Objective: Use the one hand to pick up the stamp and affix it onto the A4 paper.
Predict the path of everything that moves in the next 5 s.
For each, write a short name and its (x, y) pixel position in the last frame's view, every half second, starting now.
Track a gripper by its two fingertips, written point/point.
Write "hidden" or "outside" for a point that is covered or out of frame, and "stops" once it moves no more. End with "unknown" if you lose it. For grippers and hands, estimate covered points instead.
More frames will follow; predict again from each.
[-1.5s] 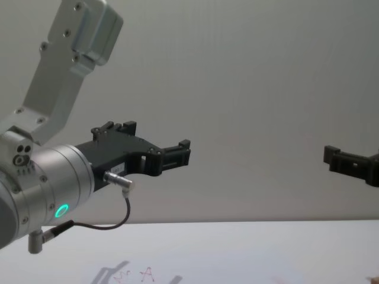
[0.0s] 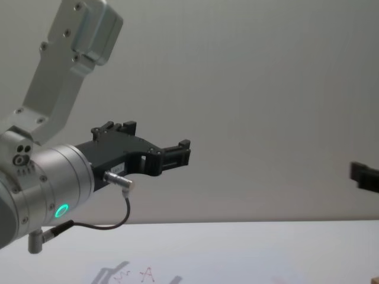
wooden stamp: (377, 282) (377, 282) (377, 282) (377, 282) (377, 282) (376, 279) (375, 275) (359, 257) (317, 245) (284, 261) (272, 258)
right gripper: (354, 170)/(378, 162) outside outside outside outside outside outside (352, 253)/(364, 247) (305, 239)/(322, 231) (272, 256)/(289, 247) (260, 253)/(277, 245)

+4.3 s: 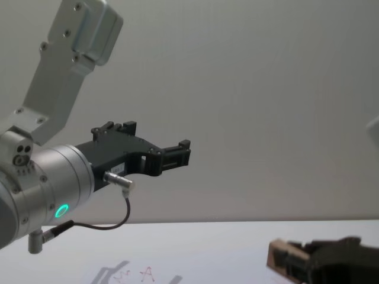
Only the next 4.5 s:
wooden stamp: (290, 262) (277, 259) (264, 257) (262, 215) (319, 172) hidden hidden hidden (378, 279) (378, 281)
white A4 paper with red marks: (195, 270) (190, 269) (185, 268) stops
right gripper: (277, 257)/(294, 248) (265, 254)/(282, 246) (253, 251)/(269, 243) (252, 209)/(269, 202) (310, 165)/(328, 159) outside outside outside outside outside

